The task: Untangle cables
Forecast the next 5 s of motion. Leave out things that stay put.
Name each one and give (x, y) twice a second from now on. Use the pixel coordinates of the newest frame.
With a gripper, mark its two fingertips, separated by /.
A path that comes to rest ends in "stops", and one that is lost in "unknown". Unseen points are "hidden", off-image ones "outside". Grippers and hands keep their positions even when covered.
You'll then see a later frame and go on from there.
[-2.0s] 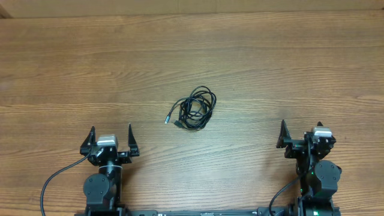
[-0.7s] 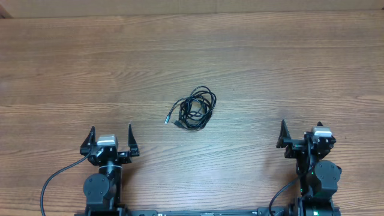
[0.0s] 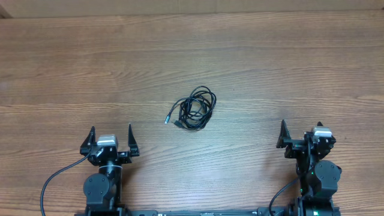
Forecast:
black USB cable: (197, 110) (197, 110) (197, 110) (197, 110) (197, 110) (197, 110) (197, 110) (197, 110) (206, 106) (230, 95) (235, 98)
black cable with black plugs: (198, 109) (198, 109) (198, 109) (198, 109) (198, 109) (198, 109) (198, 109) (198, 109) (208, 105) (232, 97) (233, 104)
black cable with silver plugs: (194, 109) (194, 109) (194, 109) (194, 109) (194, 109) (194, 109) (194, 109) (194, 109) (204, 106) (228, 98) (234, 103)
robot's left gripper: (96, 128)/(129, 126) (96, 128)/(129, 126) (96, 128)/(129, 125) (96, 133)/(129, 130) (96, 123)/(129, 121) (104, 125)/(136, 124) (121, 85)/(150, 85) (172, 85)/(198, 90) (202, 101)/(218, 106) (217, 95)/(217, 95) (239, 73)/(240, 73)
robot's right gripper: (284, 122)/(317, 123) (284, 122)/(317, 123) (284, 121)/(317, 123) (288, 120)/(319, 125) (286, 113)/(317, 118) (283, 103)/(313, 110) (277, 100)/(305, 105) (277, 100)/(305, 105) (276, 100)/(305, 105) (272, 99)/(299, 103) (262, 96)/(281, 100)

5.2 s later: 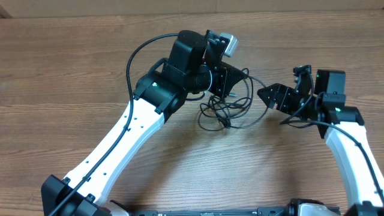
black USB cable: (231, 103) (209, 101) (178, 97) (216, 98) (198, 100) (180, 103) (166, 104) (163, 102) (164, 101) (164, 100) (166, 96)
black cable with black plugs: (227, 110) (216, 108) (198, 103) (218, 111) (221, 114) (223, 115) (221, 114) (221, 114) (221, 111) (223, 107) (240, 98)
black cable with silver plugs: (231, 109) (219, 106) (199, 99) (223, 106) (225, 111) (225, 114) (222, 116) (221, 116) (220, 114) stops
robot's left gripper: (243, 75)/(243, 75) (206, 81)/(207, 81) (154, 56)/(154, 56) (222, 69)/(222, 69) (219, 70)/(219, 70) (143, 53)/(148, 51) (194, 94)/(208, 94) (217, 120)/(219, 120) (218, 100)/(218, 100) (216, 107)/(216, 107) (158, 94)/(158, 94)
robot's right gripper: (259, 93)/(275, 98) (264, 103)/(267, 104) (275, 101)/(281, 103) (253, 93)/(253, 93) (244, 91)/(261, 95) (231, 106)/(252, 107) (228, 110)/(241, 108) (236, 108)/(244, 108) (219, 108)/(233, 108) (235, 97)/(235, 97) (283, 79)/(283, 79)

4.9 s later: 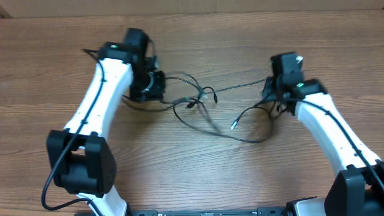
black USB cable: (163, 97) (175, 94) (178, 97) (178, 97) (178, 98) (179, 98) (179, 98) (181, 97) (183, 95) stops
black cable with black plugs: (234, 101) (264, 87) (254, 67) (256, 52) (275, 52) (297, 65) (297, 78) (317, 84) (343, 87) (364, 94) (366, 113)
black cable with silver plugs: (211, 112) (252, 109) (255, 109) (255, 107) (254, 106) (251, 107) (249, 107) (235, 105) (218, 103) (205, 100) (210, 95)
robot's left gripper: (161, 97)/(161, 97) (124, 86)/(143, 79) (143, 81)/(165, 76) (179, 83)/(202, 84) (202, 106)/(223, 109) (205, 107)/(222, 110) (199, 115)/(216, 117) (207, 120)/(207, 120) (150, 90)/(150, 90) (162, 94)/(162, 94) (172, 77)/(172, 77)
robot's right gripper: (280, 88)/(280, 88) (308, 61)/(308, 61) (275, 25)/(275, 25) outside outside (350, 17)/(350, 17) (353, 36)/(353, 36) (354, 36)/(354, 36) outside outside (354, 45)/(372, 64)

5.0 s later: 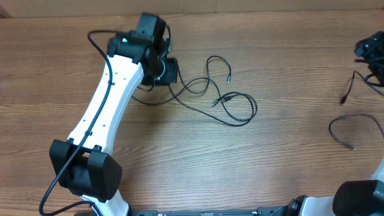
black cable with silver plugs: (210, 96) (214, 78) (216, 75) (217, 76) (245, 62) (303, 36) (334, 62) (371, 91) stops
robot's left gripper: (170, 81)/(170, 81) (196, 29)/(196, 29) (196, 32)/(196, 32) (194, 35)/(197, 33) (144, 64)/(170, 56) (144, 81)/(169, 75) (144, 87)/(168, 81) (144, 87)/(168, 81) (141, 87)/(165, 82) (138, 89)/(163, 83) (138, 89)/(163, 83)
robot's right gripper: (358, 45)/(375, 64) (260, 67)/(288, 68) (206, 70)/(230, 55) (200, 64)/(200, 64) (257, 5)/(257, 5) outside outside outside (330, 31)/(356, 45) outside outside

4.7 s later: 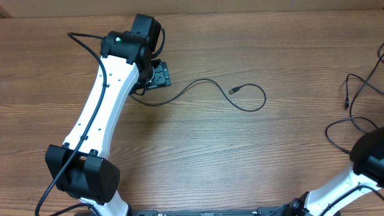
black cable with silver plugs: (370, 93) (370, 93) (370, 93) (370, 93) (369, 94) (364, 98) (345, 97) (323, 86) (319, 83) stops
robot's left gripper: (138, 89)/(163, 83) (137, 90)/(162, 84) (137, 91)/(162, 85) (137, 91)/(162, 85) (137, 91)/(162, 85) (137, 91)/(162, 86) (137, 88)/(162, 84) (137, 88)/(162, 83) (119, 94)/(145, 86) (94, 100)/(118, 78) (94, 100)/(118, 78)
robot's right gripper: outside outside outside outside outside (370, 67)/(370, 67) (343, 69)/(343, 70) (317, 61)/(334, 67) (283, 56)/(302, 61) (208, 70)/(231, 70) (178, 71)/(202, 80)

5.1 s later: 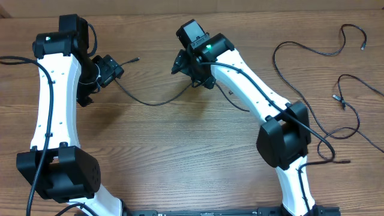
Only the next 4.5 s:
black USB cable: (187, 91) (187, 91) (187, 91) (188, 91) (210, 87) (285, 73) (330, 81) (327, 93) stops
robot's left gripper: (94, 100)/(118, 78) (94, 101)/(118, 79) (94, 102)/(118, 80) (94, 102)/(118, 80) (94, 102)/(119, 80) (94, 102)/(119, 80) (94, 102)/(118, 80) (125, 68)/(154, 60) (110, 111)/(143, 105) (105, 119)/(139, 111)
robot's right gripper: (181, 70)/(203, 81) (184, 71)/(201, 84) (184, 77)/(199, 89) (193, 86)/(194, 87) (221, 60)/(221, 60) (341, 34)/(341, 34) outside (304, 37)/(326, 42) (272, 58)/(303, 64) (280, 53)/(313, 61)

